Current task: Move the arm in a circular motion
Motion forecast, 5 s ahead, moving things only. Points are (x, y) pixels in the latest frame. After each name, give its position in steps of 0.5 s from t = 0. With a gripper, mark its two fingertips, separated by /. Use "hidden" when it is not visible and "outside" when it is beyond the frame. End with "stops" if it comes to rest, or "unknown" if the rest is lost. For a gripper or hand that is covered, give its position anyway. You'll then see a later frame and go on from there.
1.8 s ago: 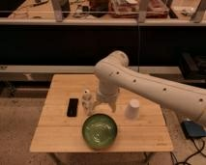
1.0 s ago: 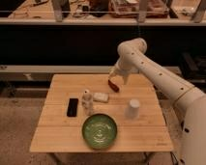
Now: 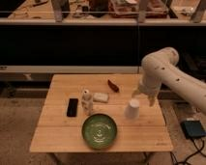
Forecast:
robot's right gripper: (149, 105)/(132, 97) (118, 104)/(100, 98) (113, 85)/(98, 80) (134, 80)/(120, 74) (152, 93)/(136, 85) (133, 108)/(115, 103) (112, 99)/(95, 96) (120, 84)/(105, 81) (147, 85)/(131, 79) (149, 101)/(131, 93) (119, 105)/(101, 100)

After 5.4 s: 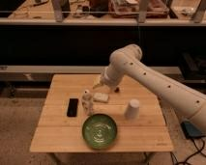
robot's right gripper: (109, 92)/(93, 89) (121, 79)/(106, 76) (154, 87)/(137, 80) (147, 107)/(129, 100) (117, 104)/(99, 99) (117, 87)/(102, 83) (143, 86)/(127, 81) (152, 97)/(134, 89) (137, 105)/(118, 99) (113, 96)/(96, 92) (114, 81)/(99, 77)

